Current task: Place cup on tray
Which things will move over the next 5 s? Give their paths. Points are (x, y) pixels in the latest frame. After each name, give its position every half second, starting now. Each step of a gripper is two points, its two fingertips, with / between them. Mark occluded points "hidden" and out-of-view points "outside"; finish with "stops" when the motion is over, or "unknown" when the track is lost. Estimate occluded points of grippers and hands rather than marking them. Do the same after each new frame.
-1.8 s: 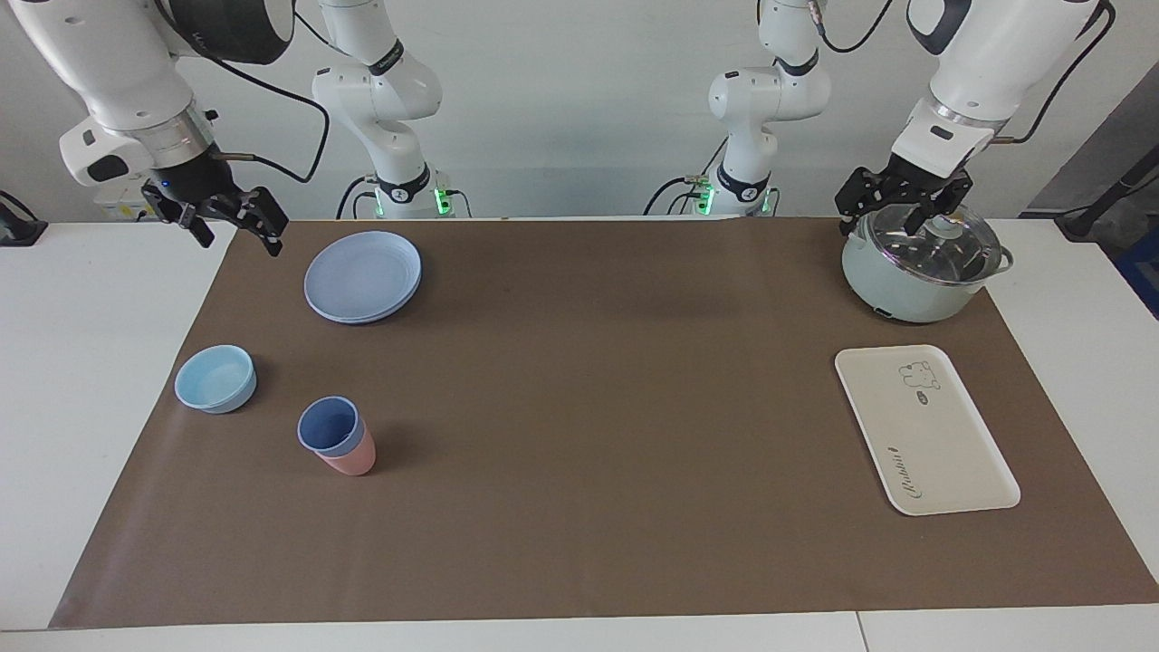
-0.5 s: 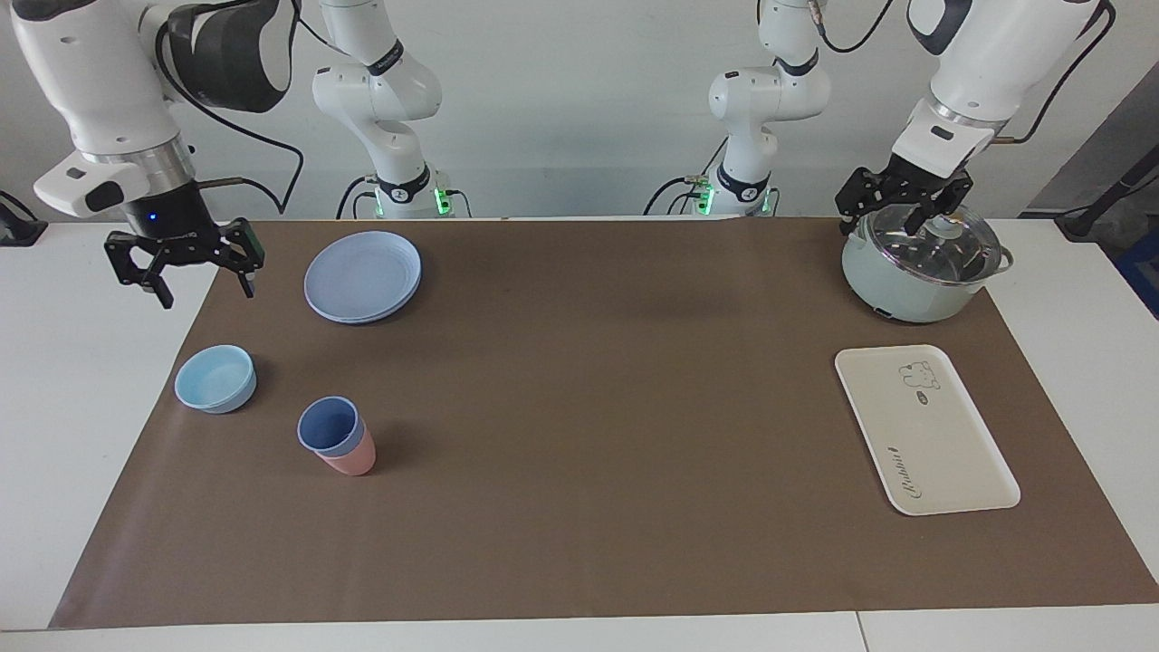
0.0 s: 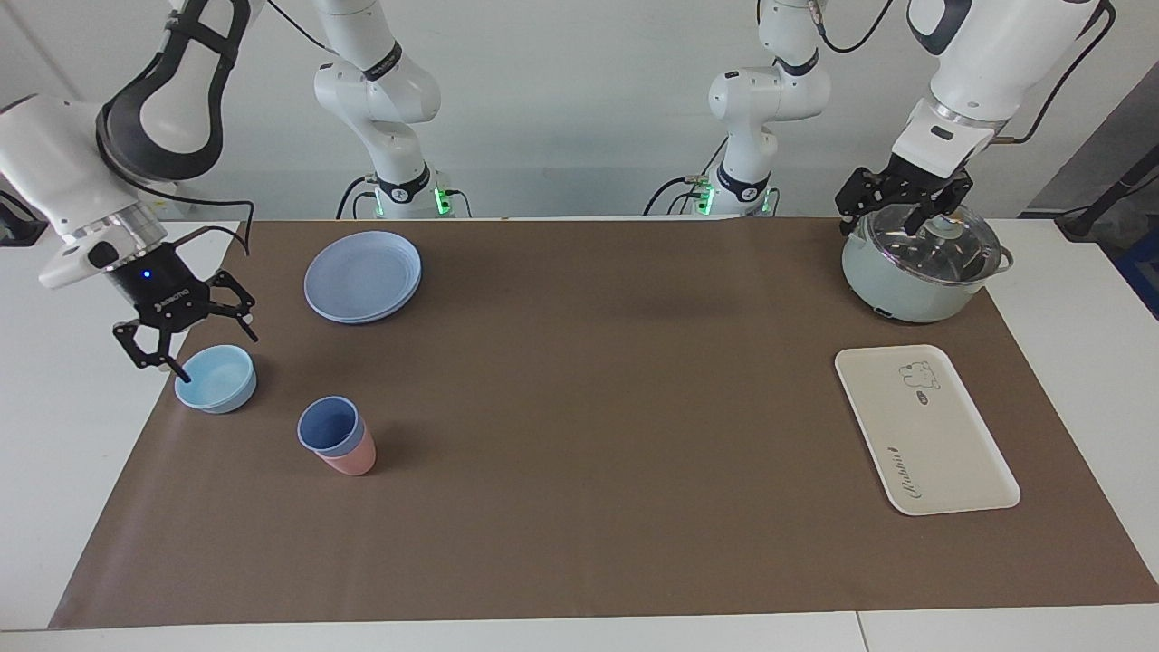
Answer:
blue cup: (337, 433) (337, 433) (338, 435) (341, 435) (347, 428) (339, 427) (349, 402) (383, 373) (440, 342) (494, 326) (495, 326)
pink cup: (344, 446) (344, 446) (346, 446) (350, 446) (355, 442) (346, 444) (349, 415) (373, 382) (416, 349) (462, 330) (462, 331)
robot's left gripper: (847, 231)/(907, 230) (851, 234)/(912, 233) (853, 236)/(915, 235) (859, 243)/(922, 243) (848, 251)/(910, 251) (843, 251)/(905, 252) (842, 251)/(904, 252) (755, 269)/(802, 275) (605, 291)/(640, 298) (532, 303)/(566, 312) (516, 313)/(547, 320)
robot's right gripper: (191, 380)/(253, 342) (244, 434)/(294, 392) (285, 458)/(331, 416) (316, 462)/(360, 419) (343, 463)/(387, 423) (337, 466)/(377, 433) (343, 439)/(388, 407) (327, 412)/(373, 378) (399, 370)/(437, 337) (458, 352)/(486, 322) (457, 355)/(485, 326)

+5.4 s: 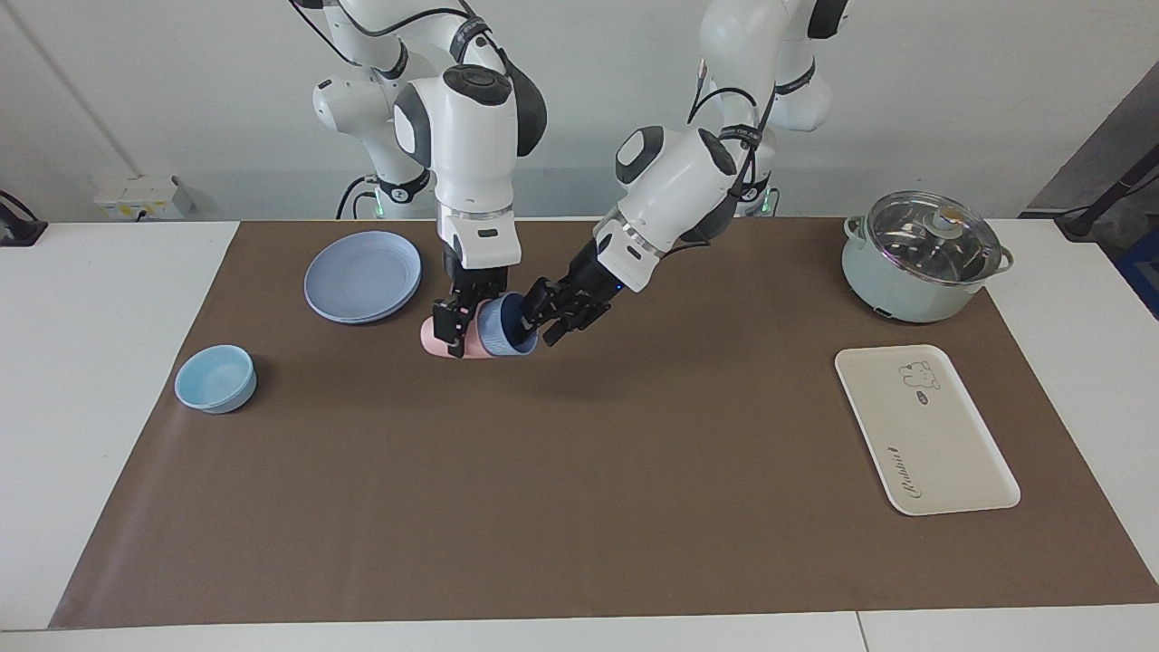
blue cup: (496, 326) (496, 328) (496, 328) (527, 326) (628, 338) (802, 362) (935, 383) (957, 397) (938, 413) stops
pink cup: (462, 331) (462, 331) (464, 333) (464, 333) (419, 352) (342, 390) (317, 428) (320, 442) (330, 453) stops
robot's left gripper: (517, 338)/(545, 342) (519, 335)/(529, 336) (522, 335)/(526, 336) (557, 333)/(560, 334) (659, 343)/(662, 343) (835, 366)/(839, 366) (981, 379)/(985, 379) (984, 395)/(988, 395) (968, 414)/(971, 413) (964, 415)/(977, 414) (966, 404)/(984, 404)
robot's right gripper: (457, 355)/(485, 326) (457, 356)/(485, 326) (457, 357)/(485, 327) (458, 356)/(486, 327) (401, 377)/(441, 347) (308, 415)/(360, 379) (303, 459)/(355, 427) (304, 470)/(355, 442) (317, 479)/(364, 453) (316, 476)/(370, 446) (282, 463)/(344, 437)

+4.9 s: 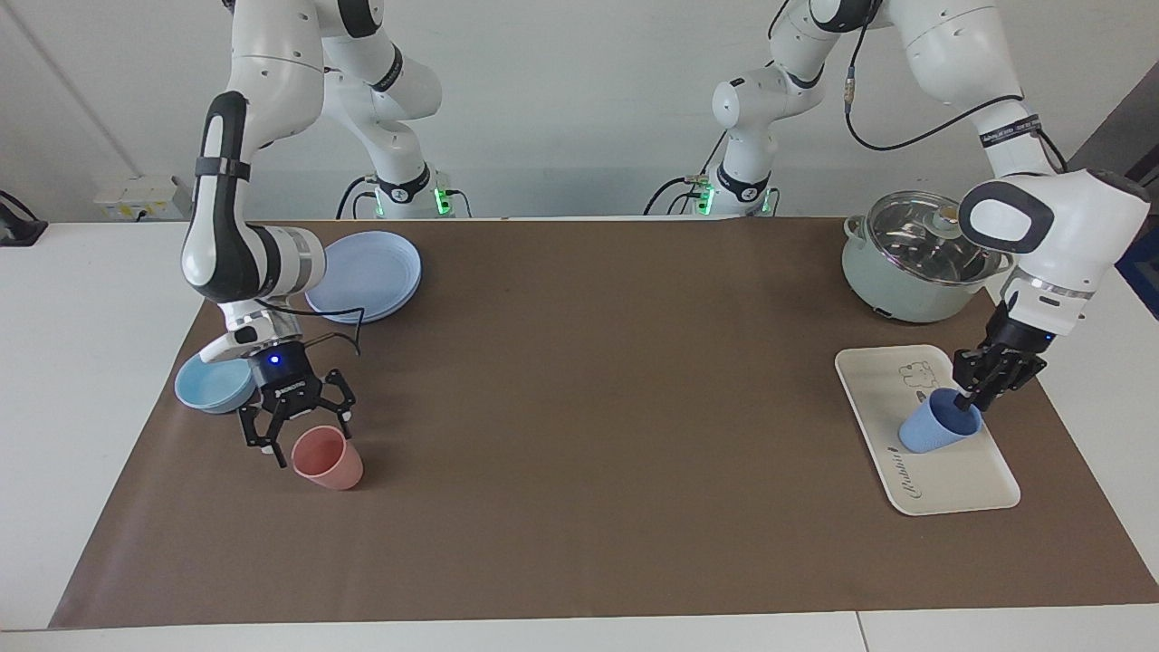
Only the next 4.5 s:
robot's left gripper: (963, 408)/(982, 408) (977, 367)/(996, 370) (923, 330)/(947, 333) (911, 289)/(936, 291) (897, 294)/(921, 293) (896, 288)/(920, 288) (890, 287)/(931, 286) (883, 283)/(947, 282) (884, 283)/(947, 282) (890, 264)/(953, 262)
robot's right gripper: (290, 467)/(349, 440) (283, 435)/(349, 417) (250, 440)/(318, 418) (216, 435)/(281, 402) (219, 396)/(286, 364) (275, 341)/(342, 329) (225, 265)/(293, 269) (216, 242)/(282, 250) (231, 232)/(297, 237) (232, 229)/(299, 234)

